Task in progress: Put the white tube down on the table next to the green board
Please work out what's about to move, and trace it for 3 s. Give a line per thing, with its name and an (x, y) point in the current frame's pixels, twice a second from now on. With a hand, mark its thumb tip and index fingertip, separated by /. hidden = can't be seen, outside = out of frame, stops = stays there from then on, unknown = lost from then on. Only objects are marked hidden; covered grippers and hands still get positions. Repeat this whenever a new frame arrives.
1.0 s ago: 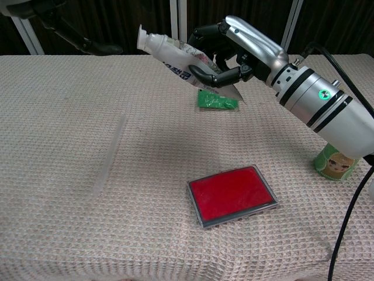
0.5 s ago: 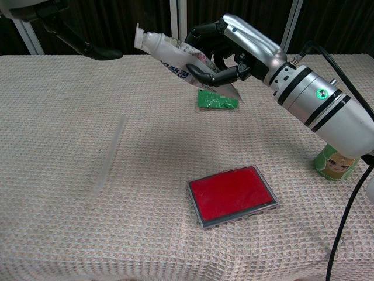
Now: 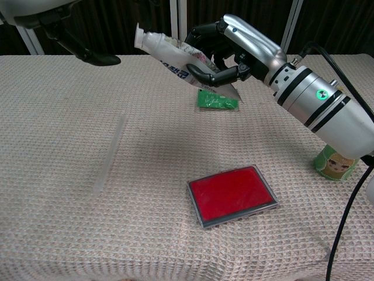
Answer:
white toothpaste tube: (188, 63) (191, 60) (189, 50) (192, 55) (206, 84) (212, 113) (213, 121)
left robot hand: (119, 61)/(146, 29) (108, 59)/(128, 31) (108, 65)/(122, 40) (100, 63)/(112, 36) (76, 54)/(92, 17) (57, 53)/(71, 9) (50, 56)/(63, 11)
right robot hand: (188, 66)/(187, 44) (191, 61)/(192, 40) (190, 51)/(191, 30) (193, 56)/(193, 35) (205, 85)/(203, 68) (212, 115)/(201, 93) (215, 121)/(196, 85)

